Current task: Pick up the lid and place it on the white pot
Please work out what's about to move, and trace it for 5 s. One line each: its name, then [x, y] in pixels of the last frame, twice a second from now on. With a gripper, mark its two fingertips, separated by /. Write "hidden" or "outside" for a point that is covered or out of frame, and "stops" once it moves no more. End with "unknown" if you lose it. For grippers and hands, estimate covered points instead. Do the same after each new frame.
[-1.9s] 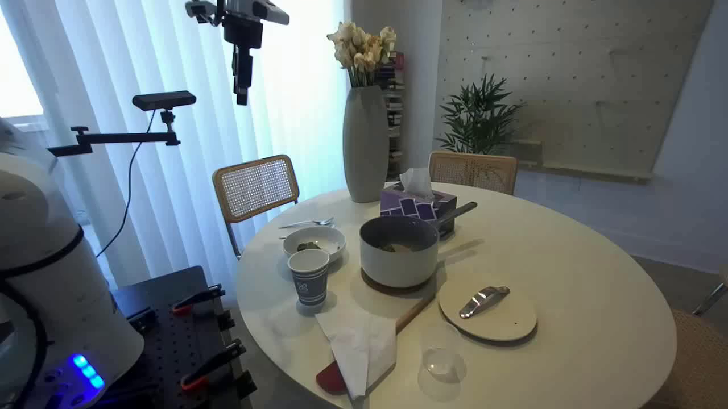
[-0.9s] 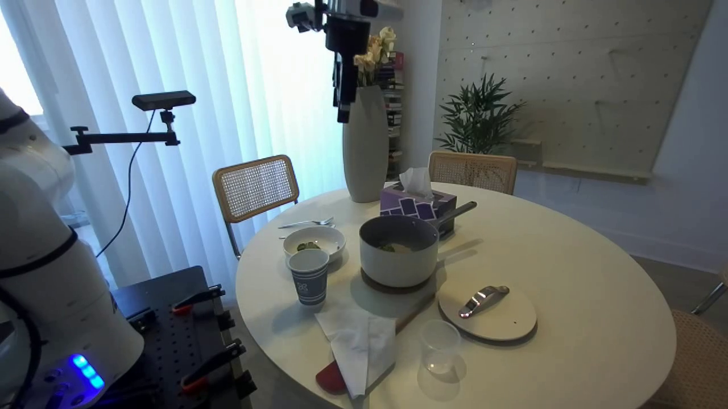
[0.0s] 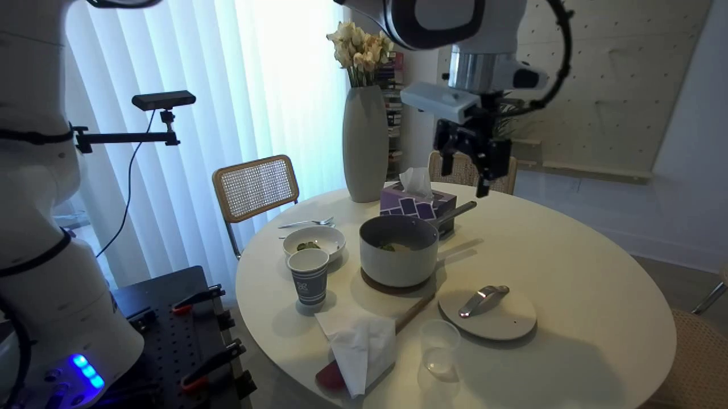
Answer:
white lid with metal handle: [487, 309] [487, 309] [487, 309] [487, 309] [487, 309] [487, 309] [487, 309] [487, 308] [492, 303] [511, 274] [508, 224]
gripper: [479, 194]/[446, 175] [539, 239]/[498, 216] [529, 263]/[490, 240] [514, 285]/[478, 261] [504, 297]/[469, 272] [498, 302]/[465, 277] [495, 305]/[467, 285] [490, 300]/[480, 293] [492, 299]/[483, 293] [516, 270]/[507, 263] [515, 219]/[507, 213]

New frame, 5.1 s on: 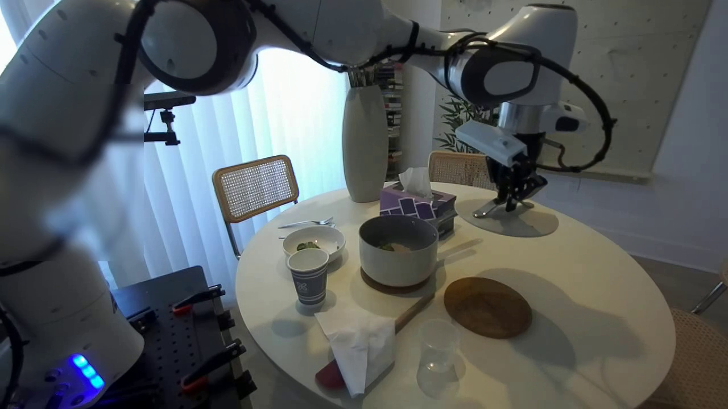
white lid with metal handle: [506, 217] [459, 180] [424, 171] [411, 181] [398, 206] [391, 221] [393, 227] [395, 230] stops
gripper: [512, 212]/[504, 207] [465, 176]/[459, 171] [423, 165]/[418, 160] [416, 178]/[411, 173] [404, 203]/[399, 198] [395, 217]/[391, 212] [398, 223]/[394, 218] stops

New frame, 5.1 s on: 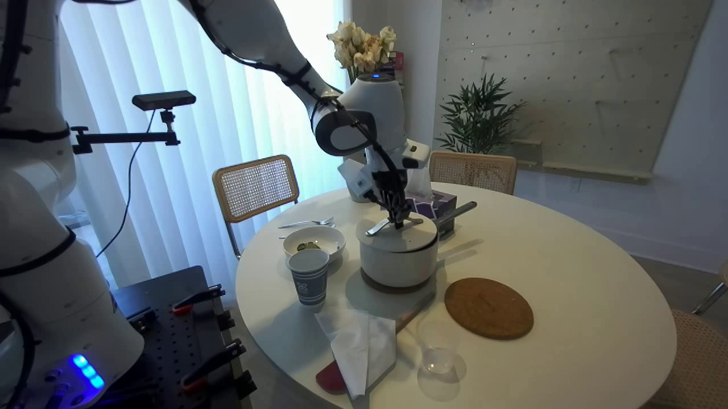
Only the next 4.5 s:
gripper: [400, 227]/[395, 222] [402, 227]/[398, 222] [408, 228]/[404, 223] [407, 227]/[403, 222] [407, 227]/[402, 222] [407, 227]/[403, 222] [404, 228]/[400, 223] [403, 229]/[398, 224] [409, 230]/[396, 215] [407, 221]/[391, 202]

